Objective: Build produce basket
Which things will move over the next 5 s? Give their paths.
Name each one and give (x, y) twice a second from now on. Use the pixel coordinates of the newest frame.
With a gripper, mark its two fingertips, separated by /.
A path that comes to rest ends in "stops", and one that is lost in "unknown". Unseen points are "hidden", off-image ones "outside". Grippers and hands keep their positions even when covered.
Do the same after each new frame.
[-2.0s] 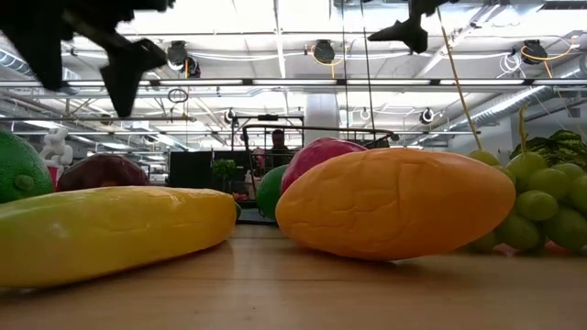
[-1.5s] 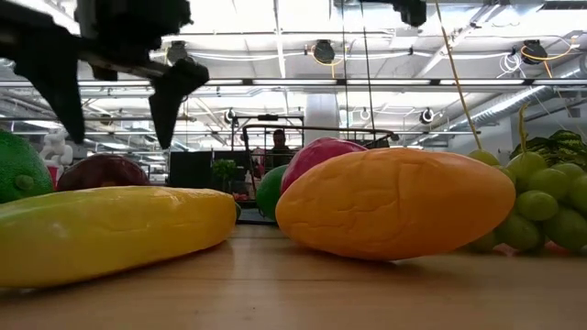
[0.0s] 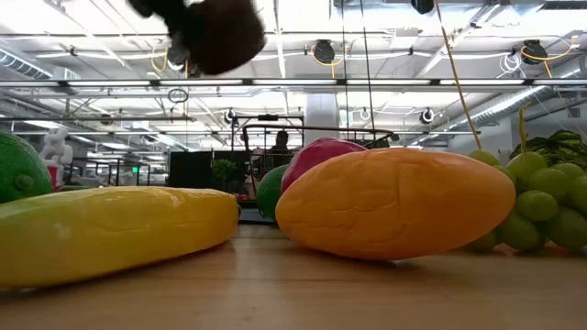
dark red apple: (223, 33) (272, 1) (288, 3) (301, 28) (328, 88) (332, 127) hidden hidden hidden hidden hidden
robot's left gripper: (223, 58)/(204, 34) (278, 6)/outside (285, 8)/outside (298, 37)/(312, 11) (322, 111)/(342, 93) (319, 148)/(341, 133) (317, 136)/(347, 113) (295, 44)/(311, 24) (261, 29)/(268, 16) (261, 17)/(266, 4) (261, 13)/outside
robot's right gripper: outside outside/(372, 11) outside/(396, 12) outside/(400, 8) outside/(410, 3) outside outside outside/(415, 12) (411, 33)/(427, 53) (450, 69)/(485, 88) (495, 130)/(554, 138)

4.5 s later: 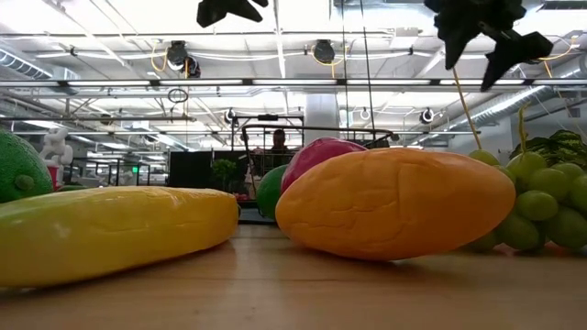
red bell pepper: hidden hidden hidden hidden hidden (412, 84) (368, 39) (366, 41) stops
robot's left gripper: (261, 17)/(266, 4) (261, 13)/outside (261, 15)/(265, 0) (262, 15)/(266, 1) (260, 14)/outside (252, 21)/(256, 8) (254, 26)/(259, 14) (253, 34)/(260, 22) stops
robot's right gripper: (450, 69)/(485, 88) (495, 130)/(554, 138) (492, 169)/(551, 179) (492, 191)/(551, 204) (449, 157)/(500, 184) (380, 56)/(410, 101) (357, 11)/(361, 59) (362, 18)/(360, 59) (363, 27)/(359, 54) (362, 29)/(359, 53) (360, 22)/(361, 63)

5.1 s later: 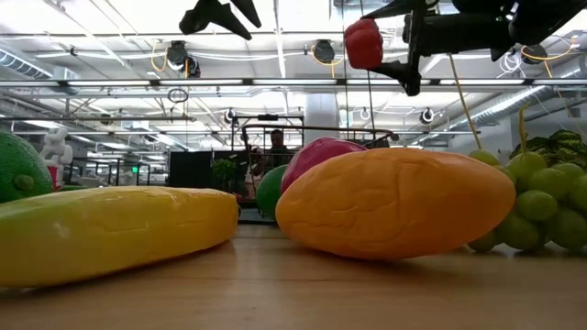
red bell pepper: (363, 44) (363, 43) (356, 45) (331, 30) hidden hidden hidden hidden hidden hidden hidden
robot's left gripper: (251, 37)/(260, 26) (247, 40)/(256, 30) (192, 63)/(196, 55) (188, 58)/(189, 51) (171, 49)/(172, 37) (156, 49)/(156, 38) (155, 50)/(155, 39) (149, 46)/(146, 30) (104, 26)/outside (216, 23)/outside (324, 60)/(327, 7)
robot's right gripper: (360, 21)/(361, 64) (359, 27)/(363, 68) (361, 15)/(360, 54) (311, 20)/(324, 56) (296, 89)/(322, 116) (307, 127)/(338, 147) (308, 113)/(340, 137) (326, 27)/(347, 63) outside/(372, 35) outside/(396, 32) outside/(406, 23)

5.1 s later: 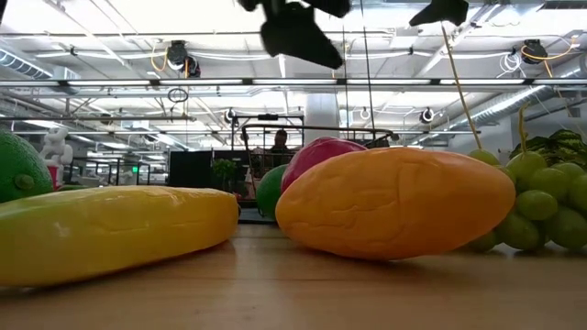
magenta onion: (328, 182) (328, 182) (328, 182) (330, 182) (341, 182) (351, 181) (387, 102) hidden hidden hidden hidden
orange papaya: (394, 204) (394, 204) (394, 204) (393, 204) (386, 204) (379, 204) stops
robot's left gripper: (340, 64)/(343, 13) (341, 98)/(328, 66) (339, 117)/(321, 98) (333, 145)/(314, 135) (335, 162)/(318, 154) (349, 174)/(332, 165) (375, 113)/(377, 87) (386, 7)/outside outside outside outside
robot's right gripper: outside/(410, 23) outside/(423, 16) stops

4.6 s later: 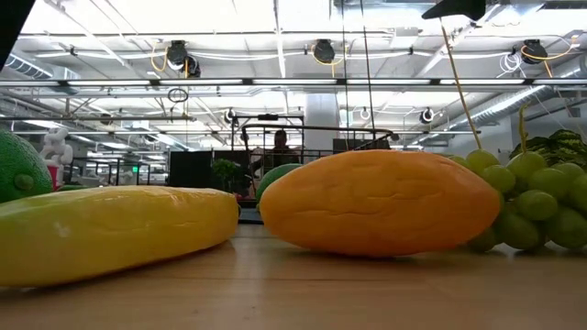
magenta onion: hidden hidden (320, 63) (279, 148) hidden hidden hidden hidden hidden hidden hidden
robot's left gripper: outside outside (311, 66)/(329, 43) (277, 135)/(287, 126) (277, 123)/(292, 114) (285, 84)/(310, 64) (287, 44)/(328, 7) outside outside outside outside
robot's right gripper: outside/(422, 16) outside/(422, 16) outside/(420, 19) outside/(391, 12) outside/(379, 15) outside/(402, 18) outside/(486, 26) outside/(550, 26) outside outside outside

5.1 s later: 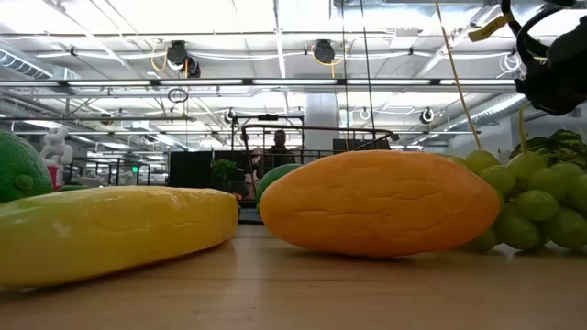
red apple: hidden hidden (491, 57) (419, 38) (374, 30) (371, 34) (371, 36) (373, 40) (374, 40) (374, 39) (350, 26)
robot's left gripper: outside outside outside outside (279, 1)/outside outside outside outside outside outside outside
robot's right gripper: outside outside (456, 25)/(506, 77) (380, 6)/(402, 53) (370, 11)/(382, 54) (372, 14)/(374, 45) (376, 24)/(371, 39) (379, 34)/(373, 44) (376, 25)/(377, 52) (371, 19)/(381, 59) (347, 4)/(358, 49)

